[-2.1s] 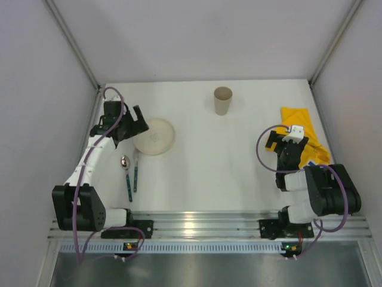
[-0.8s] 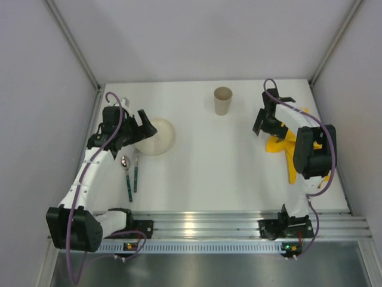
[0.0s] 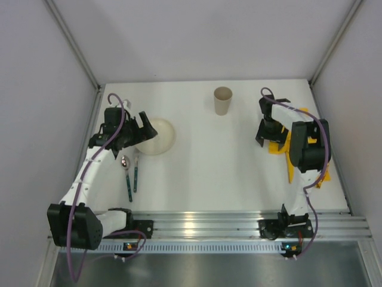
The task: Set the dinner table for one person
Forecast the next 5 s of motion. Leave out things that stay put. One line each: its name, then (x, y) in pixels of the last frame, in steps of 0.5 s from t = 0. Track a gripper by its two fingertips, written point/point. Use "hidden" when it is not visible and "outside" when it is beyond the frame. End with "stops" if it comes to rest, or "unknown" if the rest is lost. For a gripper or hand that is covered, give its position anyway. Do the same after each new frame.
yellow printed cloth placemat: (300, 146) (289, 145) (272, 144) (257, 148) (257, 148) (257, 148) (255, 148) (250, 148) (240, 148) stops
robot's left gripper: (139, 140)/(157, 133) (139, 139)/(156, 132) (138, 135)/(156, 129) (157, 137)/(176, 135) (202, 149)/(220, 150) (193, 143)/(212, 142) (197, 145)/(209, 145) (196, 149)/(196, 149) (188, 145)/(188, 145) stops
robot's right gripper: (264, 146)/(279, 149) (272, 148)/(272, 148) (230, 122)/(231, 122) (221, 115)/(238, 127) (261, 139)/(279, 150) (266, 137)/(285, 148) (263, 122)/(282, 132) (252, 112)/(268, 122) (234, 107)/(249, 115) (233, 120)/(236, 122) (233, 119)/(238, 121)

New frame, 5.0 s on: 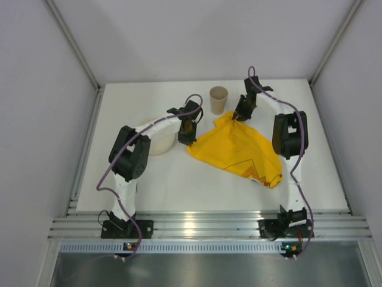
yellow printed cloth placemat: (238, 149) (233, 151) (233, 151) (233, 151) (236, 141) (242, 131) (237, 155) (233, 163) (228, 155) (226, 149) (226, 149)
robot's left gripper: (190, 145)/(190, 145) (183, 152)/(183, 152) (183, 153)/(183, 153) (183, 153)/(183, 153) (178, 133)/(178, 133) (156, 106)/(156, 106) (182, 111)/(182, 111) (186, 124)/(186, 124) (174, 116)/(174, 116) (161, 116)/(175, 115) (133, 120)/(150, 117)
robot's right gripper: (234, 119)/(237, 121) (234, 115)/(239, 118) (225, 115)/(232, 118) (230, 118)/(230, 118) (265, 103)/(265, 103) (363, 123)/(363, 123) (307, 110)/(308, 110) (285, 124)/(285, 124) (274, 113)/(274, 113) (269, 109)/(274, 111) (270, 106)/(289, 114)

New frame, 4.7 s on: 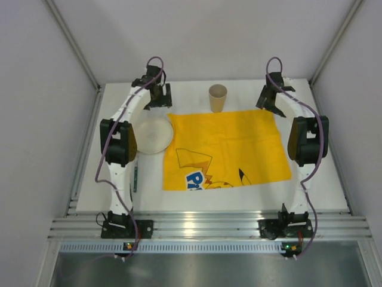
cream round plate: (152, 136) (152, 136) (155, 128) (142, 118) (158, 110) (187, 106) (231, 125) (229, 148) (226, 151) stops
beige cup: (218, 98) (218, 98) (218, 98) (218, 98) (218, 98) (218, 98) (218, 98) (218, 98) (218, 98) (218, 97) (241, 85)
robot's left gripper: (150, 109)/(167, 107) (130, 140)/(145, 136) (134, 136)/(138, 134) (124, 124)/(124, 124) (133, 108)/(133, 108) (160, 103)/(160, 103) (212, 118)/(212, 118) (207, 145)/(207, 145) (193, 145)/(212, 145) (171, 120)/(193, 117) (146, 142)/(167, 137)
robot's right gripper: (264, 109)/(282, 115) (267, 114)/(289, 122) (263, 144)/(286, 149) (254, 157)/(276, 161) (240, 168)/(259, 173) (236, 171)/(256, 176) (254, 130)/(277, 138) (263, 135)/(287, 142) (236, 94)/(257, 100) (222, 100)/(231, 104) (232, 89)/(233, 90)

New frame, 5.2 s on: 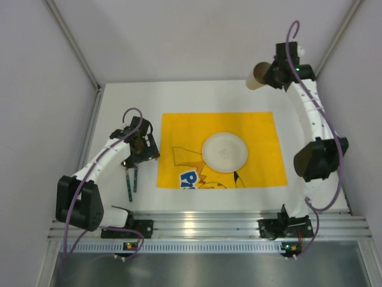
beige cup: (258, 76) (262, 113) (259, 115) stops
green-handled fork: (136, 170) (136, 170) (136, 170) (143, 168) (157, 140) (175, 146) (174, 150) stops
green-handled spoon: (127, 178) (127, 178) (127, 178) (127, 178) (127, 178) (127, 178) (127, 178) (127, 178) (128, 176) (129, 174) (147, 151)
robot's left gripper: (137, 166)/(156, 159) (132, 173)/(150, 166) (131, 173)/(147, 167) (143, 166)/(143, 166) (149, 139)/(149, 138) (175, 146)/(175, 146) (145, 149)/(160, 147) (112, 167)/(127, 161) (122, 168)/(135, 163) (126, 166)/(134, 163) (135, 131)/(143, 128)
robot's right gripper: (265, 82)/(266, 83) (271, 120)/(273, 121) (266, 118)/(267, 119) (260, 111)/(272, 116) (263, 107)/(276, 114) (260, 131)/(274, 137) (256, 132)/(271, 138) (252, 136)/(266, 141) (252, 135)/(267, 141) (252, 135)/(267, 140) (233, 123)/(250, 126)

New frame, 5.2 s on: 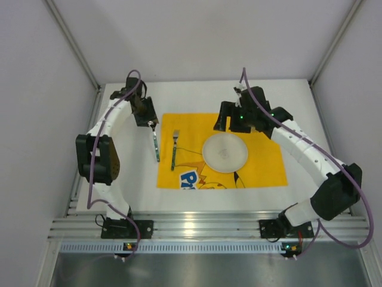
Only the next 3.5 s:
green-handled spoon: (155, 140) (173, 130) (175, 128) (215, 132) (254, 149) (260, 156) (257, 157) (256, 157)
robot's left gripper: (149, 125)/(157, 122) (168, 114)/(176, 111) (170, 112)/(178, 108) (161, 125)/(175, 119) (160, 131)/(173, 126) (160, 139)/(172, 134) (159, 138)/(171, 133) (146, 135)/(165, 131)
robot's right gripper: (215, 128)/(231, 129) (183, 135)/(197, 135) (174, 144)/(175, 144) (217, 140)/(218, 140) (255, 168)/(256, 168) (261, 170)/(262, 170) (257, 163)/(276, 163) (257, 142)/(278, 146)

